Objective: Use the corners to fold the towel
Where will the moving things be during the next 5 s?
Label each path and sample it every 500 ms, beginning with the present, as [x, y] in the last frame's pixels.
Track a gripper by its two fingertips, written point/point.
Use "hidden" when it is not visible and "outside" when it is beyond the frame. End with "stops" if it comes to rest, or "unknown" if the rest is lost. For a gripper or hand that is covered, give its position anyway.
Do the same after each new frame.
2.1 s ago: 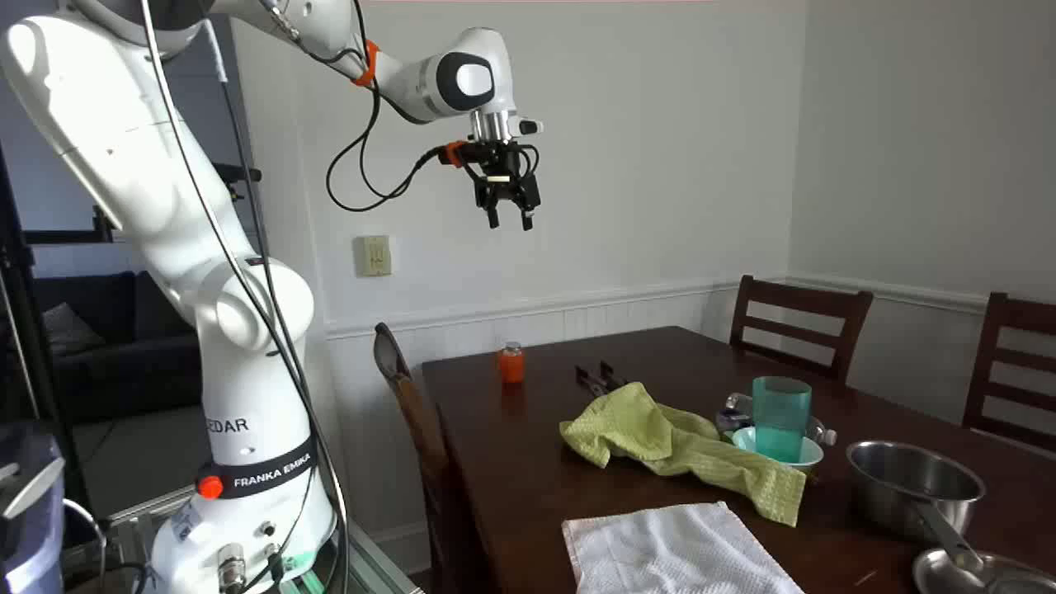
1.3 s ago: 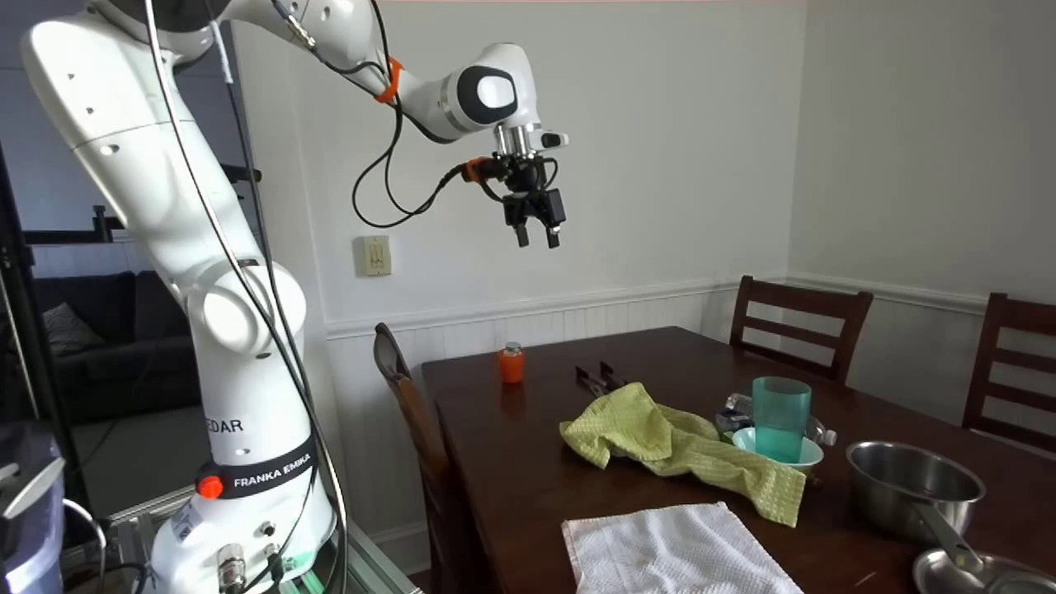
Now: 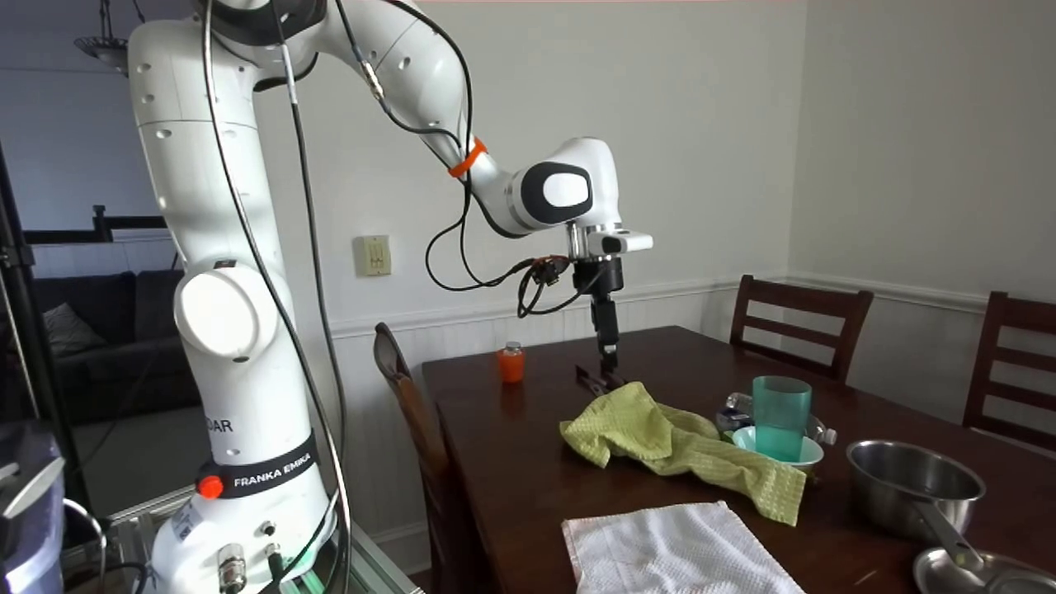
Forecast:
white towel: [676, 561] [676, 561] [676, 561] [676, 561] [676, 561] [676, 561] [676, 561] [684, 557] [697, 551] [706, 547] [696, 554]
gripper: [613, 366]/[607, 354] [618, 390]/[616, 376] [670, 459]/[665, 432] [699, 490]/[692, 462] [714, 504]/[706, 476] [718, 514]/[712, 488] [718, 520]/[713, 499] [718, 516]/[716, 509] [729, 505]/[729, 503] [740, 480]/[740, 478] [723, 489]/[723, 487]

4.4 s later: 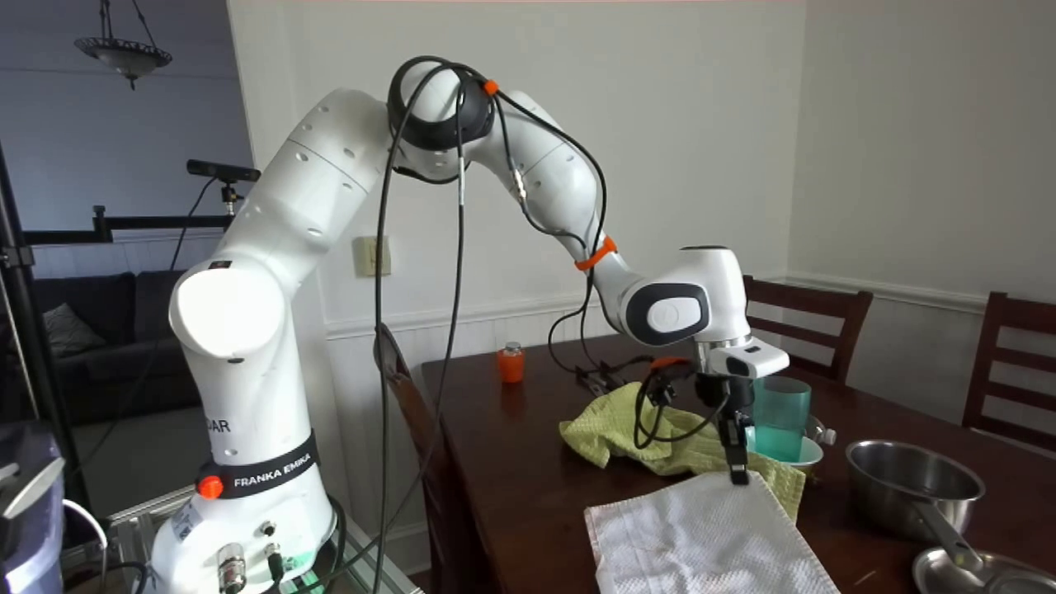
white towel: [708, 546] [698, 553] [689, 559] [672, 563] [667, 566] [660, 568] [650, 570] [641, 571] stops
gripper: [741, 482]/[740, 480] [728, 485]/[728, 483] [708, 513]/[708, 511] [682, 545]/[681, 543] [675, 581]/[674, 579] outside outside outside outside [630, 592]/[632, 559] [581, 539]/[604, 520]

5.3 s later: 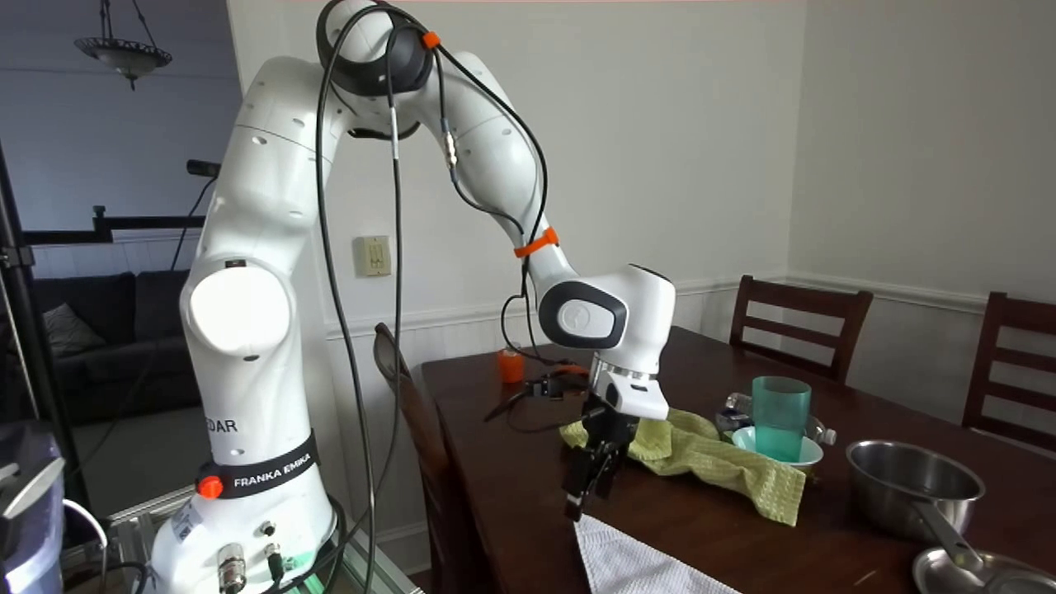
white towel: [639, 569] [639, 569] [639, 569] [640, 569] [647, 568] [664, 565] [681, 562] [695, 563] [700, 573] hidden hidden
gripper: [574, 518]/[601, 498] [573, 516]/[600, 496] [567, 515]/[593, 494] [567, 524]/[587, 505] [579, 522]/[584, 516] [606, 508]/[608, 507] [661, 492]/[663, 490] [693, 497]/[694, 495] [698, 522]/[700, 520] [743, 571]/[745, 568] outside

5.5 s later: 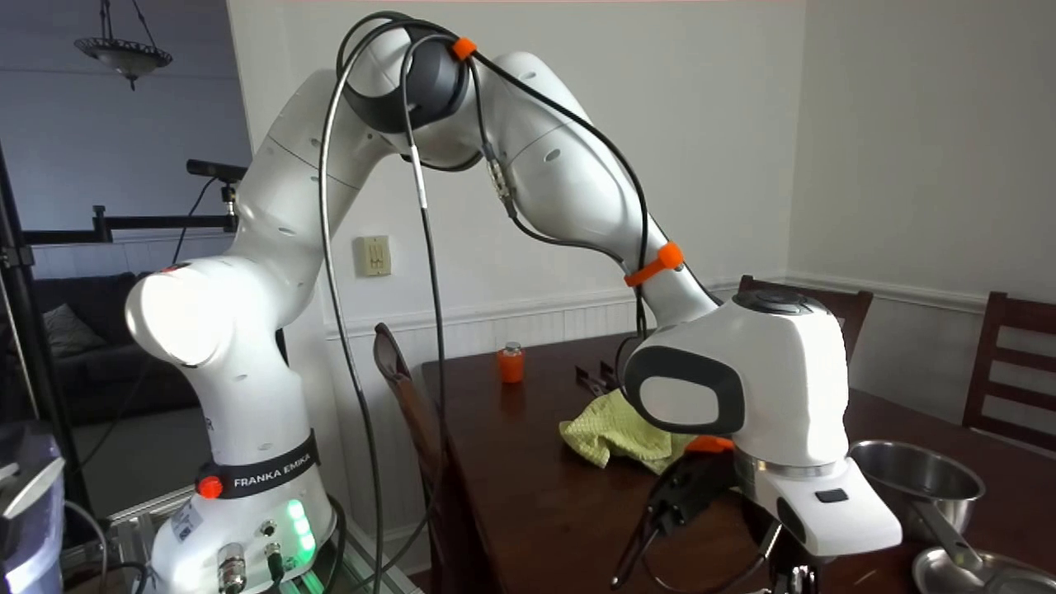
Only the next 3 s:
gripper: outside outside outside outside outside/[861, 592] [832, 551]/[848, 512] [810, 513]/[825, 485]

